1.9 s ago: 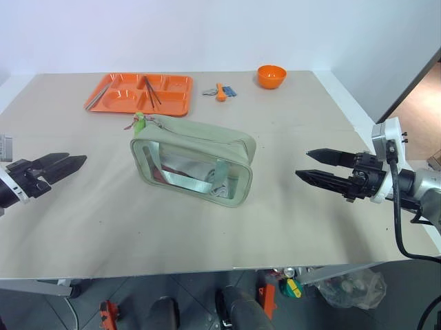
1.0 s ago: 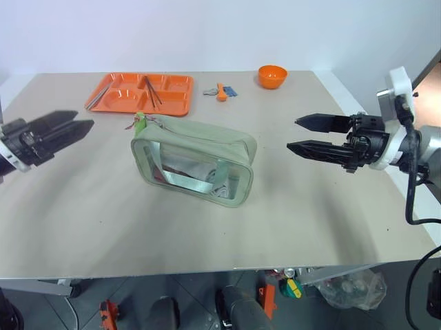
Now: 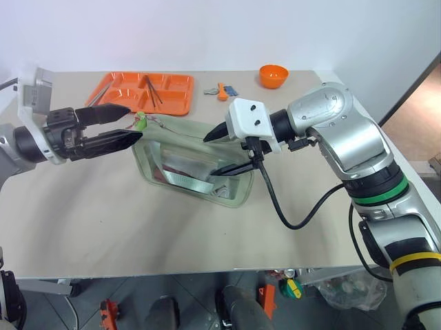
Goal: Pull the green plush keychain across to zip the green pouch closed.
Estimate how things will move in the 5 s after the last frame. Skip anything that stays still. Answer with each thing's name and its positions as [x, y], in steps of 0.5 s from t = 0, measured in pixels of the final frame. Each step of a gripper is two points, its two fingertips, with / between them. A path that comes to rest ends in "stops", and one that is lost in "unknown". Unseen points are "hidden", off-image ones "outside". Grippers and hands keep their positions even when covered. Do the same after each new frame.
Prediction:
green zippered pouch: [194, 162] [192, 159] [205, 164] [217, 170] [224, 172] stops
green plush keychain: [140, 124] [139, 124] [145, 138] [151, 153] [157, 155] [160, 155] [157, 155] [158, 155] [158, 155] [159, 155] [164, 133]
left gripper: [131, 110]/[143, 134] [132, 109]/[144, 133] [126, 106]/[139, 126] [120, 102]/[134, 119] [114, 103]/[128, 117] [111, 114]/[123, 124] [113, 118]/[126, 128] [124, 130]/[137, 138] [136, 143]/[147, 148] [148, 152]/[154, 157] [152, 130]/[158, 134]
right gripper: [203, 140]/[209, 174] [212, 149]/[211, 159] [228, 154]/[227, 164] [244, 159]/[243, 169] [256, 149]/[258, 174] [300, 141]/[298, 164] [294, 154]/[291, 174] [290, 159]/[286, 173] [287, 165]/[281, 172] stops

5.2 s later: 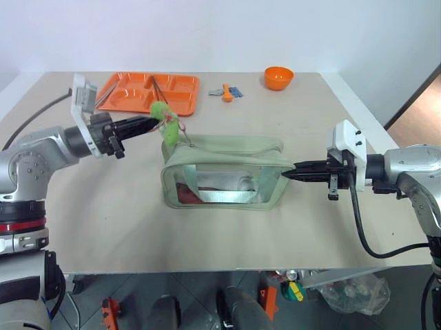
green plush keychain: [166, 122] [209, 127] [209, 135] stops
left gripper: [154, 118]/[160, 122] [197, 113]/[202, 121] [190, 116]/[198, 134] [158, 143]/[167, 164] [165, 156]/[172, 168] [172, 170]/[176, 173] [173, 169]/[178, 173] stops
right gripper: [287, 168]/[281, 174] [286, 167]/[281, 173] [287, 168]/[282, 174] [286, 165]/[280, 171] [285, 164]/[279, 170] [284, 163]/[278, 169] [290, 157]/[282, 179] [329, 64]/[311, 90] [244, 89]/[229, 103] [233, 104]/[222, 115] [226, 113]/[218, 121]

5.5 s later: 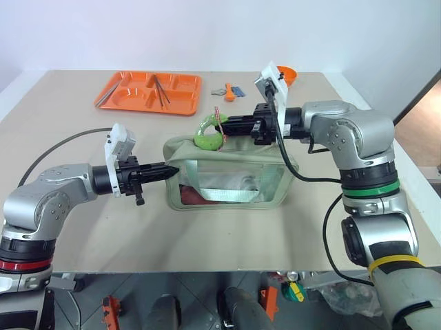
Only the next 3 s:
green plush keychain: [210, 133] [243, 139] [278, 148] [299, 158] hidden hidden [290, 157]
right gripper: [219, 121]/[214, 127] [250, 131]/[246, 137] [283, 144]/[280, 150] [297, 162]/[294, 168] [281, 183]/[279, 188] [287, 166]/[283, 172] [292, 155]/[287, 162]

